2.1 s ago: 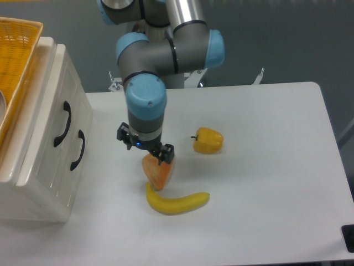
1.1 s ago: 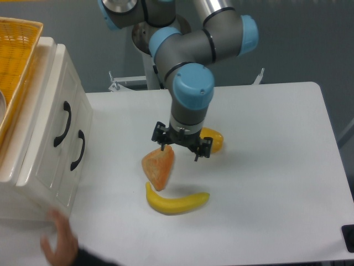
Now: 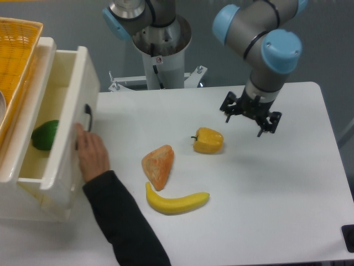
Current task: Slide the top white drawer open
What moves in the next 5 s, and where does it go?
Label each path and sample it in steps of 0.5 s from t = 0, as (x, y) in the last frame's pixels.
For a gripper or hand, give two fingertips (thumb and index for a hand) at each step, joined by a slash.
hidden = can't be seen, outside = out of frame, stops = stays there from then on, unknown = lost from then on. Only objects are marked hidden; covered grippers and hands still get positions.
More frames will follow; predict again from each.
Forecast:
top white drawer with black handle: (60, 125) (71, 126) (71, 126) (68, 126) (58, 124) (49, 123) stops
green bell pepper: (48, 135) (75, 138) (78, 114) (88, 93) (91, 111) (72, 112) (70, 112) (128, 134) (223, 169) (221, 172) (220, 173)
triangular orange pastry: (158, 166) (158, 166) (158, 166) (158, 166) (158, 166) (158, 166) (158, 166) (158, 166) (158, 165) (158, 162) (254, 189)
human hand: (78, 143)/(78, 124) (93, 121)/(93, 97) (58, 108)/(80, 92) (80, 104)/(96, 90) (93, 111)/(75, 122) (76, 112)/(55, 121) (73, 112)/(54, 121) (125, 135)/(124, 139) (205, 171)/(231, 167) (155, 171)/(168, 155) (231, 194)/(255, 193)
gripper: (257, 134)/(228, 121) (273, 123)/(245, 108) (282, 110)/(255, 95) (282, 111)/(255, 95) (284, 111)/(256, 96) stops

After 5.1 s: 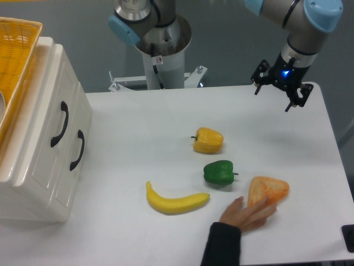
gripper: (285, 109)/(257, 93) (285, 109)/(257, 94) (284, 110)/(256, 94) (273, 116)/(246, 100) (250, 126)/(222, 112) (204, 141)/(174, 130) (172, 145)/(140, 138) (145, 144)/(114, 137) (127, 142)/(94, 134) (104, 140)/(71, 131) (101, 136)/(68, 128)

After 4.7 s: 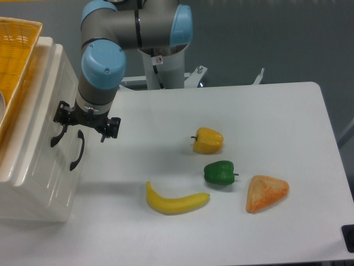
top white drawer with black handle: (47, 123) (47, 123) (47, 123) (47, 123) (47, 123) (47, 123) (47, 123) (47, 123) (50, 124) (54, 124) (58, 125)
gripper: (100, 139)/(67, 129) (102, 133)/(68, 126) (98, 133)/(64, 125) (96, 133)/(63, 125) (96, 134)/(63, 126) (94, 134)/(61, 126) (95, 136)/(62, 128) (96, 137)/(63, 129) (100, 138)/(67, 129) (107, 139)/(74, 131) (117, 141)/(85, 133)

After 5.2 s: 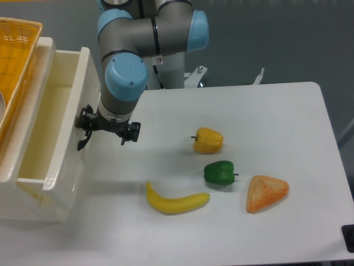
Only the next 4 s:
top white drawer with black handle: (60, 125) (63, 126) (67, 126) (72, 125) (75, 125) stops
gripper: (121, 141)/(89, 133) (131, 142)/(99, 134) (142, 141)/(110, 133) (153, 141)/(122, 132) (162, 141)/(131, 133) (160, 143)/(129, 135) (169, 143)/(137, 135) (188, 139)/(156, 132) (203, 135)/(172, 125)

